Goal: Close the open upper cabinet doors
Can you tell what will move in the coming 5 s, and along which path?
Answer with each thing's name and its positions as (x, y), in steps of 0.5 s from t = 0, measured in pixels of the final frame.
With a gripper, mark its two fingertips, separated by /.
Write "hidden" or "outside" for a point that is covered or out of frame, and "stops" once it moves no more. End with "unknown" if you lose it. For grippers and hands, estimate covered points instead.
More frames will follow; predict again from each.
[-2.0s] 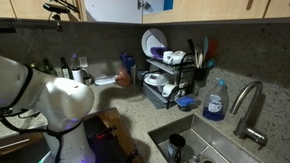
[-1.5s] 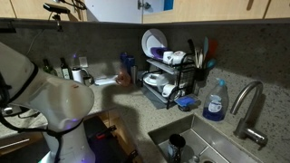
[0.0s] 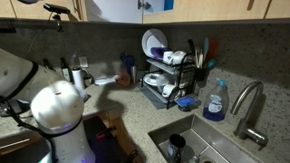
light wood cabinet door: (113, 11) (113, 11) (113, 11) (113, 11) (114, 11) (117, 11) (121, 11) (130, 11) (137, 11) (143, 11) (146, 11)

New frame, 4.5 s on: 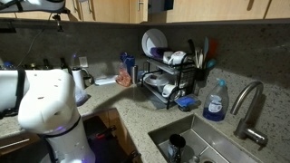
light wood cabinet door: (142, 11) (146, 11) (149, 11) (152, 11) (155, 11) stops
gripper: outside outside outside outside outside (119, 1)/(119, 1) (121, 16)/(121, 16) (125, 32)/(125, 32) (124, 41)/(124, 41) (128, 46)/(128, 46) (137, 44)/(137, 44)

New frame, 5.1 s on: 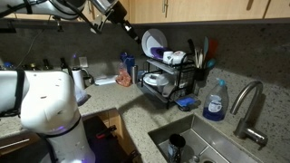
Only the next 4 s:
gripper: (141, 42)/(140, 42) (146, 36)/(146, 36) (146, 38)/(146, 37) (154, 52)/(154, 52) (159, 66)/(159, 66) (161, 71)/(161, 71) (157, 76)/(157, 76) (157, 80)/(155, 78) (157, 80)/(155, 76)

